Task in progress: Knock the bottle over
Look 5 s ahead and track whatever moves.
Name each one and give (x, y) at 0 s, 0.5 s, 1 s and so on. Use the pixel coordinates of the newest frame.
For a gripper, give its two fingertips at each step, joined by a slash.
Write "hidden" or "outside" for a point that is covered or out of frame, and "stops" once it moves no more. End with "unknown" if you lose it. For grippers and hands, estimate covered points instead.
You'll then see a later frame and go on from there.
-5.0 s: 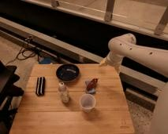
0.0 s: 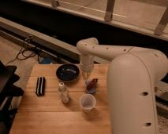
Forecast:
robot's right gripper: (85, 80)/(87, 80) (80, 80)/(82, 81) (78, 81)/(81, 81) (77, 82)/(80, 82) (77, 83)/(79, 84) (76, 85)/(78, 85) (75, 87)/(77, 87) (74, 89)/(77, 89) (74, 90)/(76, 90) (73, 91)/(76, 91) (72, 90)/(74, 90)

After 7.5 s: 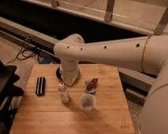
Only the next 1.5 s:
clear plastic bottle: (64, 93) (61, 92) (59, 91) (56, 89)
robot's right gripper: (69, 84)/(71, 85) (72, 91)/(74, 92) (68, 95)/(69, 96) (59, 89)/(60, 89)

